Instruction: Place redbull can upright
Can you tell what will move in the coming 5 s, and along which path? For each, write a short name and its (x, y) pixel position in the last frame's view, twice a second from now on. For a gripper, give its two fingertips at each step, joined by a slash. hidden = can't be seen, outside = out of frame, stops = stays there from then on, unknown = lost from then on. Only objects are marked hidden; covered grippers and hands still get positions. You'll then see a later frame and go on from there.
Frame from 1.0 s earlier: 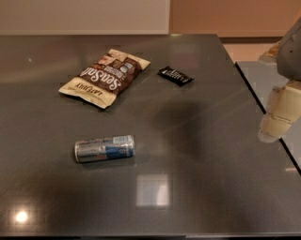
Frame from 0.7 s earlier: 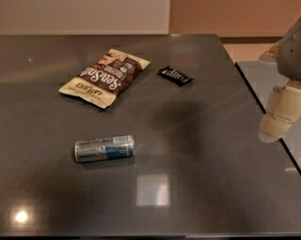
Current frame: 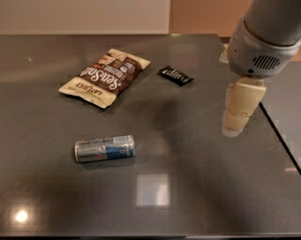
robot gripper with cream fingers: (230, 134)/(222, 60) (199, 132)/(191, 63) (165, 135)/(161, 67) (149, 146)/(145, 78) (133, 160)/(130, 89) (119, 167)/(114, 96) (106, 170)/(101, 100) (98, 175)/(93, 106) (92, 181)/(87, 112) (91, 174)/(87, 125) (92, 158)/(90, 142)

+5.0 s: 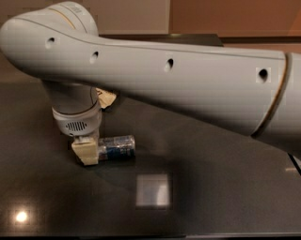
blue and silver Red Bull can: (105, 149) (114, 136) (122, 123) (130, 111) (135, 105) (140, 104) (144, 106) (147, 110) (149, 113) (151, 113) (153, 113)
robot gripper with cream fingers: (92, 158)/(90, 142) (101, 143)/(101, 127) (109, 128)/(112, 112) (118, 114)/(122, 98) (123, 106)/(128, 91) (129, 103)/(133, 88) (136, 105)/(140, 90) (141, 109)/(145, 93) (145, 111)/(149, 95) (148, 111)/(151, 96) (150, 111)/(153, 96)

